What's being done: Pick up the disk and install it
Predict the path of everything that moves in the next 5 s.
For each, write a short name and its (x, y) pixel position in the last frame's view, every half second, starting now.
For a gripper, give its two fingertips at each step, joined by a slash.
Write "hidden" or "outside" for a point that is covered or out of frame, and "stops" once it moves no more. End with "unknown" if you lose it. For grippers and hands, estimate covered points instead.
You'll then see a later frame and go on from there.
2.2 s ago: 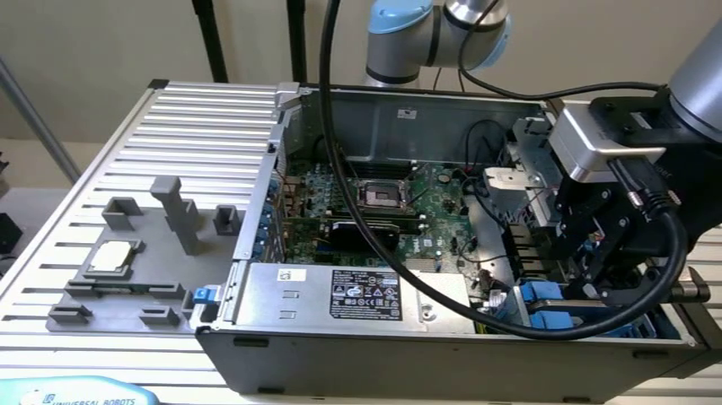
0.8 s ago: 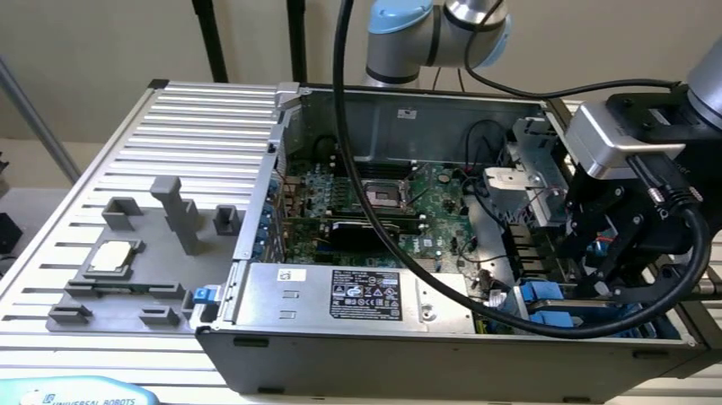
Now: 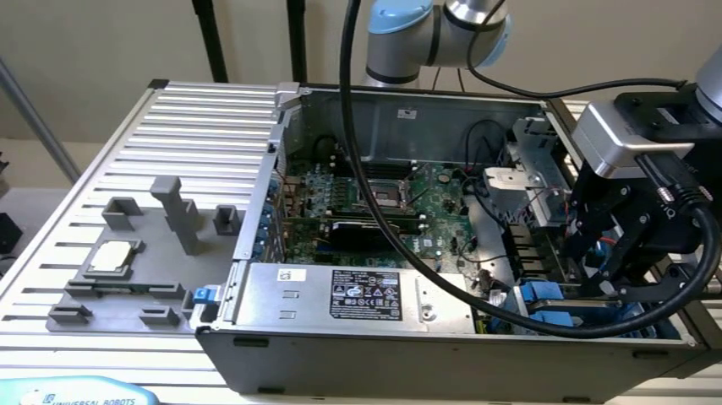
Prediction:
gripper: (571, 254)/(589, 290) (571, 254)/(589, 290) (571, 254)/(589, 290) (583, 244)/(602, 281) (603, 240)/(625, 276) (621, 240)/(643, 275) (619, 244)/(640, 279) (613, 249)/(634, 284) (604, 254)/(625, 288) (593, 248)/(613, 282) (583, 237)/(612, 287)

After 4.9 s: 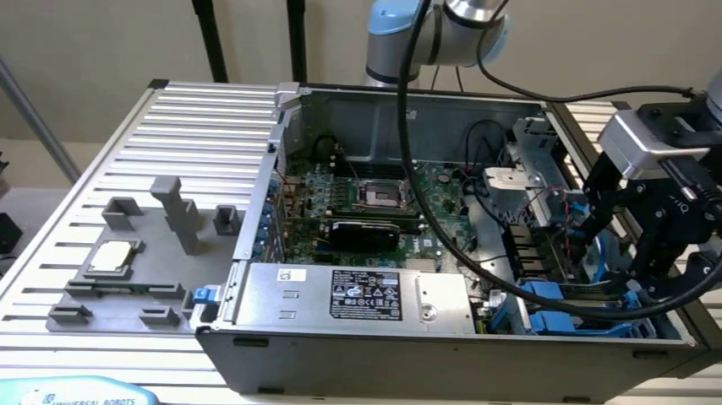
gripper: (584, 239)/(611, 286) (585, 243)/(615, 294) (593, 257)/(625, 311) (606, 260)/(638, 316) (609, 256)/(641, 311) (614, 253)/(646, 308) (620, 254)/(652, 309) (621, 259)/(649, 306) (622, 264)/(647, 303) (624, 268)/(643, 299) (627, 274)/(639, 294)

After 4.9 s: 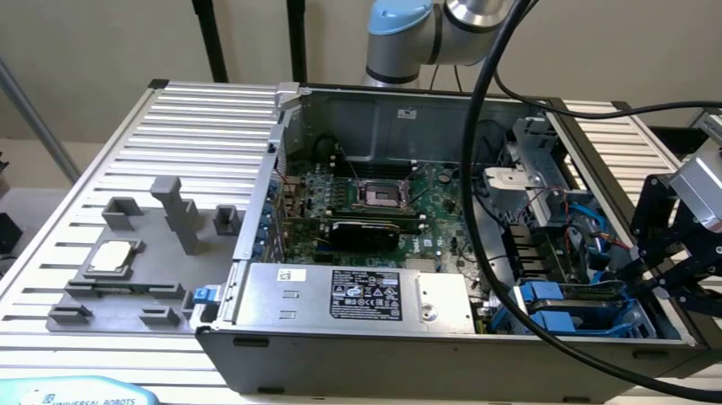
gripper: (626, 272)/(640, 295) (628, 276)/(637, 292) (628, 276)/(637, 292) (627, 276)/(637, 291) (625, 275)/(635, 291) (624, 275)/(634, 291) (626, 280)/(630, 286) (620, 279)/(624, 285) (601, 279)/(605, 285) (589, 282)/(593, 288) (588, 281)/(592, 288)

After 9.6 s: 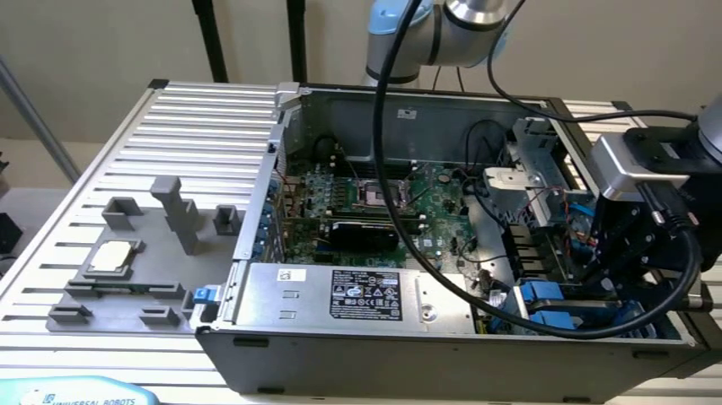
gripper: (590, 281)/(592, 287) (589, 281)/(591, 287) (589, 279)/(592, 286) (598, 265)/(604, 279) (610, 252)/(617, 267) (607, 248)/(614, 262) (594, 245)/(600, 259) (588, 240)/(594, 254) (587, 240)/(593, 253) (585, 244)/(591, 257) (585, 248)/(588, 253)

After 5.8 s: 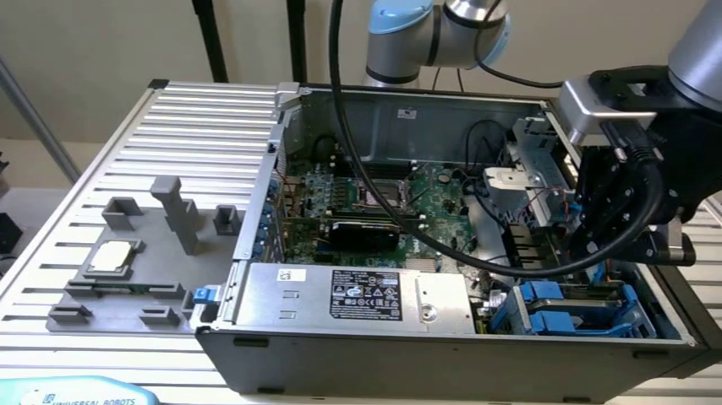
gripper: (577, 249)/(580, 254) (574, 254)/(576, 260) (572, 260)/(574, 266) (573, 264)/(575, 270) (574, 269)/(576, 275) (575, 274)/(578, 279) stops

